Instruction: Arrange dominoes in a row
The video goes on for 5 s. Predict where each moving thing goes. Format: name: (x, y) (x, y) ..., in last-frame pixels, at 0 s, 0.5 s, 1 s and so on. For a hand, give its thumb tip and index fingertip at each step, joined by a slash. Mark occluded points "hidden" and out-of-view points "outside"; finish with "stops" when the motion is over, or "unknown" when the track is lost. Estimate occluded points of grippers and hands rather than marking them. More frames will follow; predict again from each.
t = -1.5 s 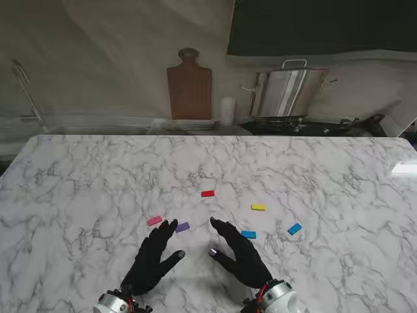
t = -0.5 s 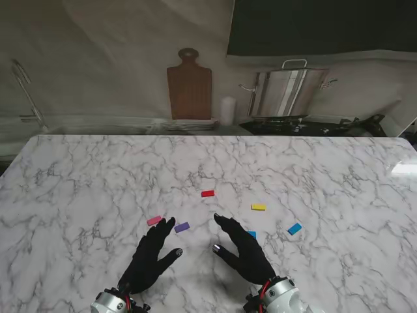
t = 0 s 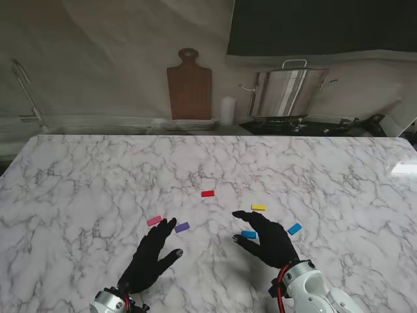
left hand: (181, 252)/(175, 219) (181, 253)/(176, 221) (181, 255)/(177, 223) (182, 258)/(180, 226) (186, 267)/(188, 234) (187, 271)/(191, 237) stops
right hand: (234, 237)/(233, 213) (238, 239)/(237, 218) (242, 240)/(240, 222) (245, 240)/(242, 226) (246, 240)/(243, 228) (247, 239)/(243, 229) (247, 239)/(243, 229) (248, 239)/(242, 230) stops

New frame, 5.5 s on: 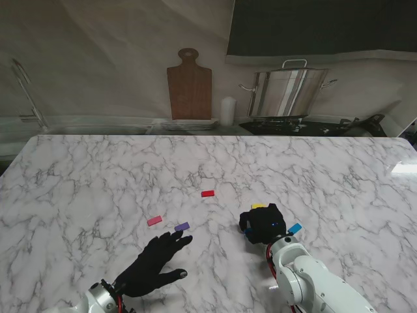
blue domino: (248, 229) (247, 226) (240, 228) (226, 236) (211, 246) (199, 258) (197, 262) (195, 266) stops
left hand: (186, 274)/(191, 238) (185, 274)/(190, 238) (185, 274)/(190, 238) (184, 274)/(190, 237) (181, 272)/(187, 235) (179, 270)/(184, 233) stops
right hand: (247, 233)/(244, 229) (245, 229)/(241, 224) (239, 230)/(236, 224) (225, 238)/(224, 232) (209, 248)/(210, 241) (197, 260)/(198, 253) (195, 263)/(196, 256) (192, 267)/(194, 260) (192, 269)/(194, 261) stops

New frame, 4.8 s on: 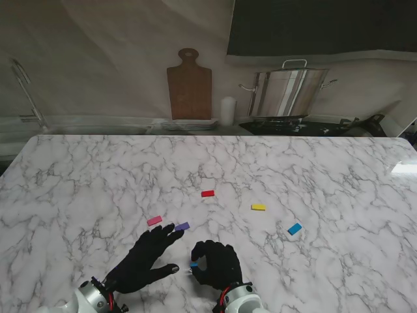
right hand: (191, 271)/(193, 260) (190, 271)/(193, 259) (188, 272)/(193, 258) (195, 260)/(201, 243) (238, 238)/(240, 219) (276, 233)/(273, 215) (296, 240)/(289, 225) (298, 237)/(291, 225) (296, 237)/(292, 226) stops

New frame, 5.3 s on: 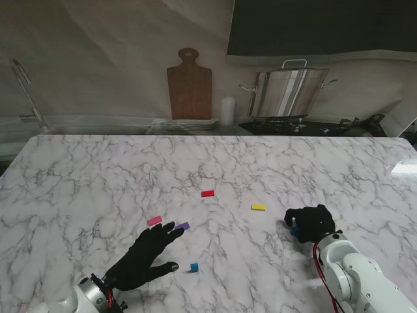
blue domino: (296, 230) (296, 230) (296, 230) (292, 226) (284, 219) (272, 219) (256, 225) (234, 231) (209, 242) (198, 249) (195, 251)
right hand: (296, 235)/(289, 225) (296, 235)/(291, 226) (296, 235)/(293, 227) (291, 230)/(289, 223) (283, 222)/(281, 214) (273, 222)/(271, 214) (257, 228)/(256, 220) (232, 233)/(234, 226) (207, 244)/(209, 236) (196, 250)/(198, 242) (194, 253)/(195, 245)

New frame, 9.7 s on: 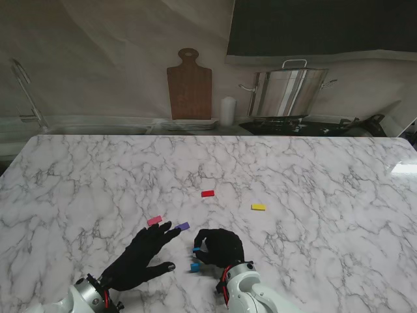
right hand: (195, 254)/(197, 246) (195, 254)/(197, 246) (194, 255)/(196, 247) (192, 256)/(195, 247) (192, 256)/(195, 247) (192, 257)/(195, 246) (197, 257)/(199, 245) (212, 248)/(213, 236) (237, 228)/(236, 216) (253, 215)/(252, 202) (256, 210)/(256, 198)

